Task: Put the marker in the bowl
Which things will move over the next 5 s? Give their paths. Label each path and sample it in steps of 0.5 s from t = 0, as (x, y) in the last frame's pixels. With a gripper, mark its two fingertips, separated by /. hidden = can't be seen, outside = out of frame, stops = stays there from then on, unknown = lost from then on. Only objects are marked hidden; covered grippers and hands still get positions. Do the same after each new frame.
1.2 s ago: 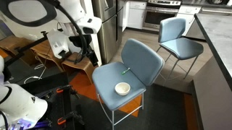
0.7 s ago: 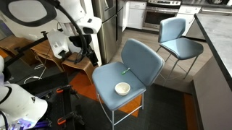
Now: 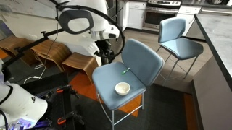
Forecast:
green marker: (126, 71) (126, 71) (126, 71) (126, 71) (126, 71) (126, 71) (126, 71) (127, 71) (132, 70) (129, 75) (126, 80)
gripper: (111, 62)/(102, 55) (122, 62)/(115, 57) (126, 63)/(118, 59) (127, 68)/(120, 64) (126, 71)/(120, 67) (126, 73)/(120, 69) (125, 73)/(122, 71) (126, 74)/(124, 73) (131, 72)/(130, 71) (128, 78)/(126, 77) (121, 86)/(119, 85)

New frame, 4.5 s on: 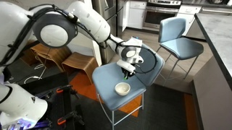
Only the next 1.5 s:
green marker: (128, 75) (126, 80) (123, 85) (121, 88)
gripper: (127, 79)/(125, 78) (121, 87)/(119, 86) (119, 91)/(118, 89) (121, 91)/(116, 87)

